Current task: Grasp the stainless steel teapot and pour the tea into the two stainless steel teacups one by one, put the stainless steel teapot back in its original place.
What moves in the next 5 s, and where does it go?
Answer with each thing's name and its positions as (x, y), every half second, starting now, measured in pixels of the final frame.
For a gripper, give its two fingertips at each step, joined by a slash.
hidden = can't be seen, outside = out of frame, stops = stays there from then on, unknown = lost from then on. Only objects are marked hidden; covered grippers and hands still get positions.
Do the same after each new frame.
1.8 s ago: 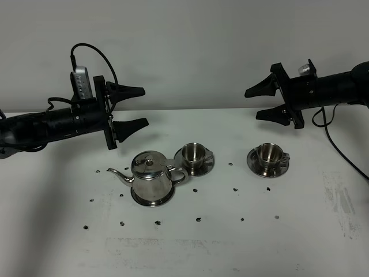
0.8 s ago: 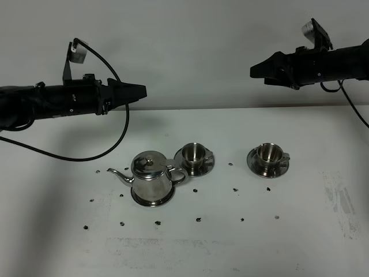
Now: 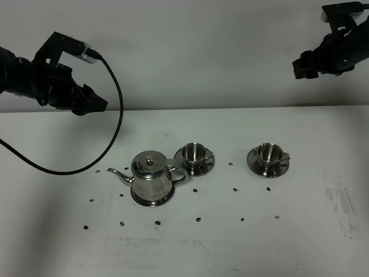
left gripper: (106, 106)/(104, 103) (109, 107)/(107, 103) (88, 112)/(90, 101) (111, 134)/(115, 115) (131, 150)/(137, 129) (139, 159)/(148, 137) (140, 160)/(149, 138) (139, 162)/(149, 139) (141, 164)/(152, 141) (155, 162)/(167, 141) (171, 162)/(183, 143)
right gripper: (295, 74)/(294, 65) (315, 46)/(308, 34) (350, 75)/(345, 63) outside outside outside outside outside outside outside outside

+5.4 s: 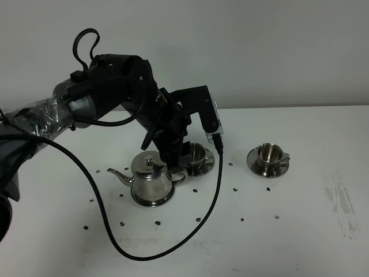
left gripper: (176, 169)/(186, 150) (178, 180)/(188, 164) (177, 188)/(186, 178) (178, 192)/(187, 184) (176, 199)/(184, 188) (170, 207)/(178, 193) (164, 210)/(172, 195) (172, 206)/(181, 192) (178, 221)/(191, 205) (161, 248)/(175, 226) (152, 253)/(163, 234)

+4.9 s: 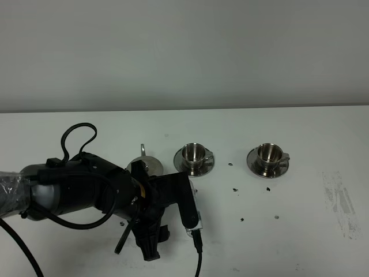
left gripper: (154, 253)/(165, 233) (141, 256)/(151, 237) (131, 255)/(141, 234) (120, 240)/(130, 216) (119, 224)/(126, 202) (126, 214)/(127, 198) (132, 203)/(128, 193) (137, 200)/(129, 193) (139, 201)/(131, 194) (138, 200)/(132, 196) (136, 197)/(133, 195)

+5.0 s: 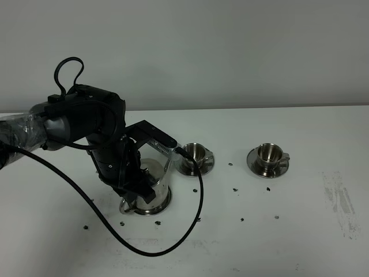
stainless steel teapot: (148, 185) (145, 183) (144, 169) (145, 146) (151, 121) (152, 123) (151, 125) (150, 121) (157, 125) (150, 128) (148, 126)
left gripper: (136, 197)/(133, 195) (133, 195)/(130, 193) (131, 181)/(128, 179) (132, 160)/(129, 158) (135, 132)/(132, 130) (132, 133)/(130, 130) (129, 130)/(128, 127) (127, 123)/(127, 119) (133, 123)/(133, 119) (125, 122)/(126, 118) (124, 119)/(125, 115)

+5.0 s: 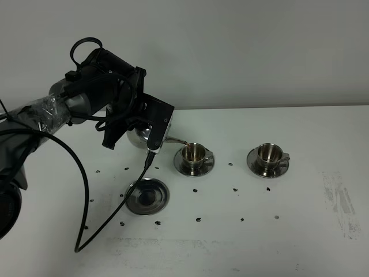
stainless steel teapot: (148, 126) (149, 123) (149, 120) (151, 118) (151, 118) (151, 117) (152, 117) (152, 119) (153, 122) (156, 124) (154, 119)
left gripper: (124, 119)/(125, 115) (125, 114)/(125, 111) (126, 111)/(127, 108) (127, 109)/(128, 106) (127, 109)/(128, 105) (128, 108)/(129, 104) (128, 107)/(129, 104) (128, 111)/(129, 107) (129, 116)/(130, 113) (132, 122)/(132, 119) (133, 126)/(132, 123)

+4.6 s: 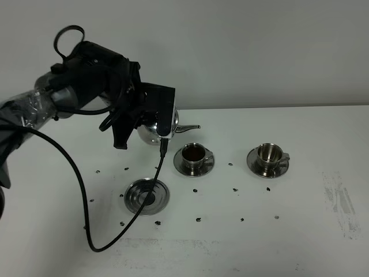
stainless steel teapot: (158, 122) (152, 118) (149, 130) (150, 131) (166, 114) (196, 103) (206, 109) (216, 114) (225, 118) (228, 118) (229, 120)
left gripper: (133, 121)/(133, 118) (133, 128)/(131, 125) (135, 141)/(133, 138) (137, 143)/(134, 141) (150, 124)/(147, 122) (177, 112)/(176, 109) (185, 112)/(184, 109) (193, 113)/(193, 110) (200, 112)/(201, 109) (205, 109)/(206, 106) (207, 107)/(209, 104)

